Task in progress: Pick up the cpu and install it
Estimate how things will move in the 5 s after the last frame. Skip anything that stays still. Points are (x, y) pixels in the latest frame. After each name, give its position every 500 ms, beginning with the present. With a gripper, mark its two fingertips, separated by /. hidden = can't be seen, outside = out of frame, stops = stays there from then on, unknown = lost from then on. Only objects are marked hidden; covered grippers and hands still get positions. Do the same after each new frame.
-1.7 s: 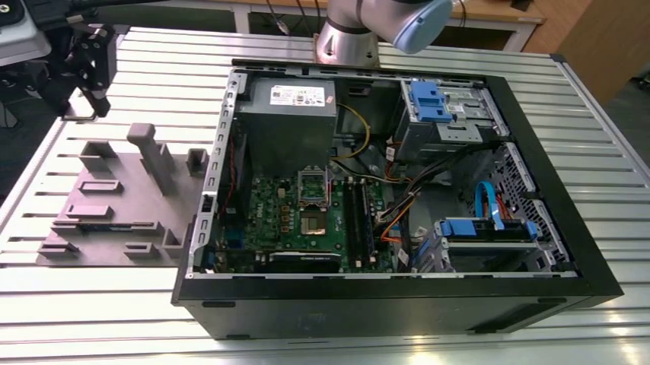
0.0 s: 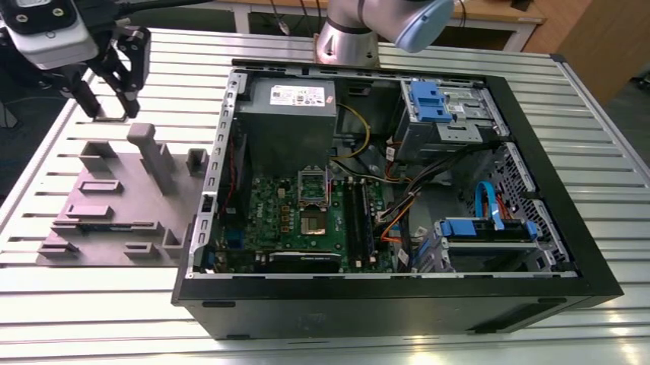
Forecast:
silver square CPU chip: (111, 109) (122, 109) (132, 110) (142, 111) (149, 111) (156, 112) (161, 112) (166, 112) (172, 112) (178, 113) (186, 113)
gripper: (134, 122)/(100, 122) (145, 122)/(111, 122) (154, 122)/(121, 122) (164, 122)/(130, 122) (171, 122)/(137, 122) (177, 122)/(143, 122) (183, 122)/(150, 123) (189, 123)/(155, 123) (193, 123)/(160, 123) (198, 123)/(165, 123) (205, 123)/(173, 123)

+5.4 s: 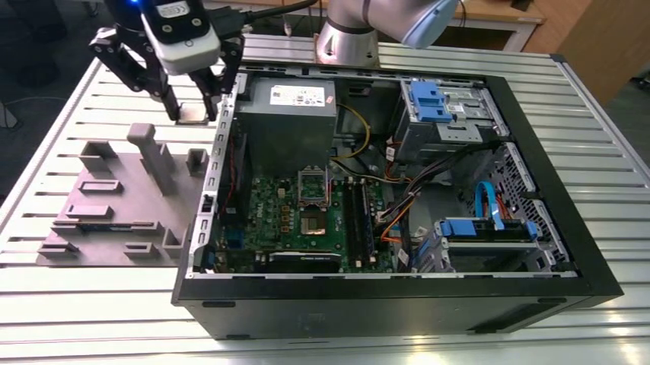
silver square CPU chip: (193, 114) (203, 114) (214, 114) (225, 114) (236, 115) (246, 115) (257, 115) (267, 115) (278, 116) (292, 116) (304, 117)
gripper: (213, 123)/(180, 123) (224, 123)/(191, 123) (234, 123)/(201, 124) (244, 124)/(212, 124) (256, 124)/(223, 124) (266, 124)/(234, 124) (277, 124)/(245, 124) (287, 124)/(255, 125) (297, 125)/(265, 125) (309, 125)/(278, 125) (323, 125)/(292, 126)

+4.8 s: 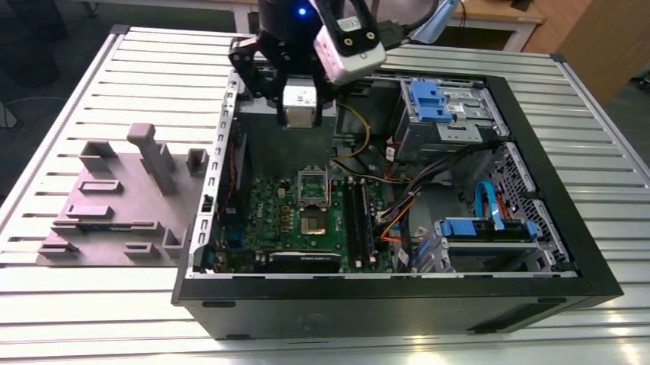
silver square CPU chip: (300, 117) (311, 118) (321, 119) (323, 120) (325, 121) (327, 123) (329, 125) (329, 130) (328, 135) (328, 139) (327, 144)
gripper: (317, 125)/(286, 125) (330, 126)/(299, 126) (340, 126)/(310, 126) (346, 126)/(315, 126) (346, 126)/(316, 126) (346, 128)/(316, 128) (346, 132)/(315, 132) (345, 137)/(315, 138) (345, 142)/(315, 142) (344, 147)/(315, 147) (344, 151)/(315, 151)

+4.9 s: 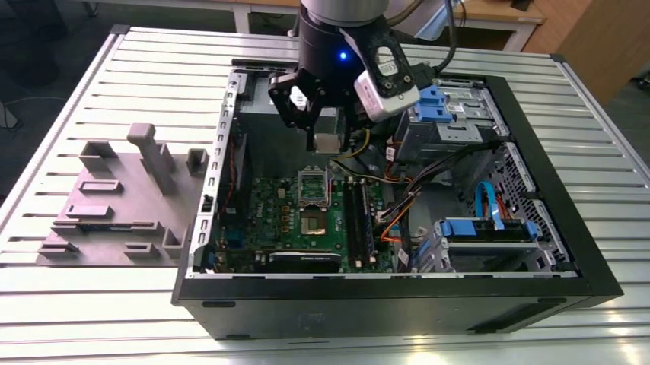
silver square CPU chip: (327, 143) (327, 148) (326, 153) (326, 157) (326, 161) (326, 165) (326, 168) (326, 169) (326, 171) stops
gripper: (344, 150)/(315, 150) (344, 155)/(315, 155) (344, 160)/(315, 160) (344, 165)/(315, 165) (344, 170)/(315, 171) (344, 175)/(315, 175) (344, 176)/(315, 176) (343, 176)/(315, 176) (343, 178)/(315, 178) stops

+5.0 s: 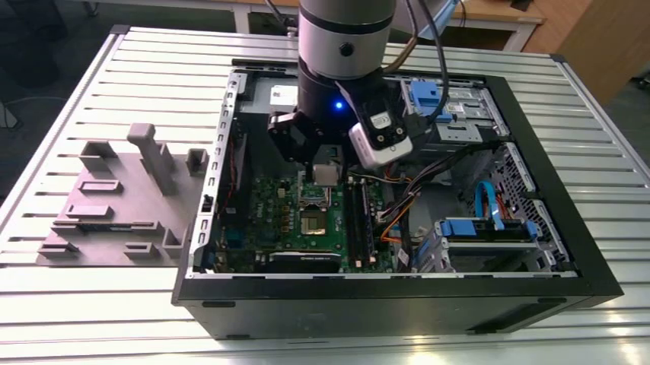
silver square CPU chip: (325, 175) (324, 178) (323, 181) (321, 185) stops
gripper: (343, 182)/(314, 182) (342, 185)/(313, 184) (340, 188)/(312, 188) (339, 192)/(312, 191) stops

